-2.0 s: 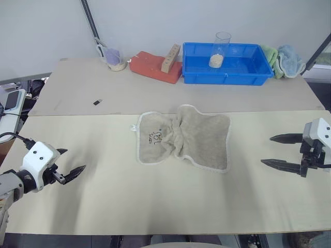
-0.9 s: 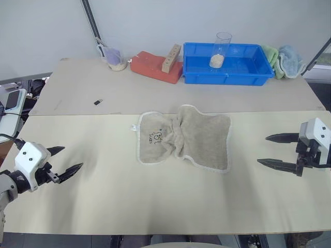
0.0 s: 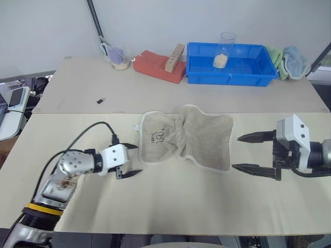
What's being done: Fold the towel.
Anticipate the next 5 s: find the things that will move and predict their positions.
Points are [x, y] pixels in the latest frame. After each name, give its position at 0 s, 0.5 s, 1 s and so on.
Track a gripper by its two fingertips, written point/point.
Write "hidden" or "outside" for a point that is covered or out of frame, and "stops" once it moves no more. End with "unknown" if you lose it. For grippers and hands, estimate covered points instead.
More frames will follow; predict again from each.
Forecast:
beige towel: [188, 138] [190, 138] [186, 138] [183, 136] [180, 147] [180, 110] [175, 126] [178, 156] [174, 145] stops
left gripper: [139, 147]/[143, 170] [147, 150]/[149, 165] [146, 159]/[147, 162] [141, 161]/[142, 163] [114, 165]/[115, 167] [115, 79]/[115, 78] [100, 141]/[100, 142] [101, 178]/[103, 180] [103, 136]/[104, 136] [102, 129]/[109, 135] [102, 122]/[113, 134]
right gripper: [237, 139]/[232, 166] [233, 145]/[225, 169] [225, 153]/[219, 172] [217, 160]/[215, 168] [241, 166]/[239, 170] [253, 89]/[252, 89] [251, 136]/[250, 137] [258, 179]/[255, 182] [245, 143]/[244, 144] [252, 131]/[246, 138] [259, 120]/[247, 131]

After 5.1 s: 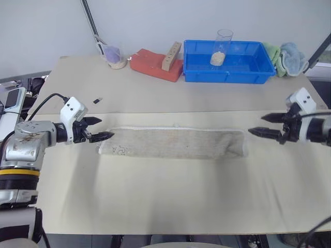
beige towel: [173, 143] [173, 143] [177, 143] [184, 143] [185, 142] [174, 143] [172, 143] [175, 143] [179, 144] [186, 143] [199, 141]
left gripper: [102, 120]/[114, 134] [130, 134]/[135, 155] [135, 138]/[138, 161] [130, 141]/[134, 162] [125, 138]/[131, 160] [123, 133]/[131, 154] [117, 132]/[130, 145] [112, 141]/[128, 139] [126, 147]/[135, 143] [145, 145]/[147, 143] [194, 133]/[195, 132]
right gripper: [261, 118]/[248, 130] [251, 133]/[235, 140] [251, 139]/[239, 141] [251, 144]/[247, 143] [242, 132]/[240, 130] [202, 131]/[200, 130] [190, 132]/[184, 137] [189, 123]/[180, 140] [187, 125]/[183, 144] [202, 129]/[199, 150] [239, 140]/[234, 160]

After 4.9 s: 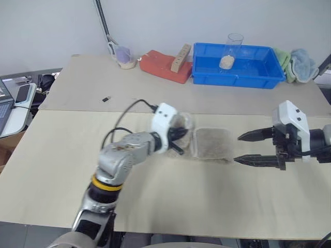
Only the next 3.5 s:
beige towel: [198, 141] [206, 142] [204, 142] [200, 142] [201, 141] [215, 135] [234, 127] [233, 126]
left gripper: [186, 132]/[188, 130] [223, 139]/[224, 139] [221, 125]/[237, 145] [166, 120]/[170, 146] [150, 129]/[153, 156] [146, 129]/[149, 156] [135, 130]/[140, 156] [119, 134]/[129, 156]
right gripper: [237, 138]/[233, 159] [245, 145]/[239, 165] [250, 137]/[240, 156] [235, 129]/[219, 143] [227, 136]/[215, 141] [233, 135]/[230, 133] [259, 120]/[251, 125] [272, 107]/[255, 121]

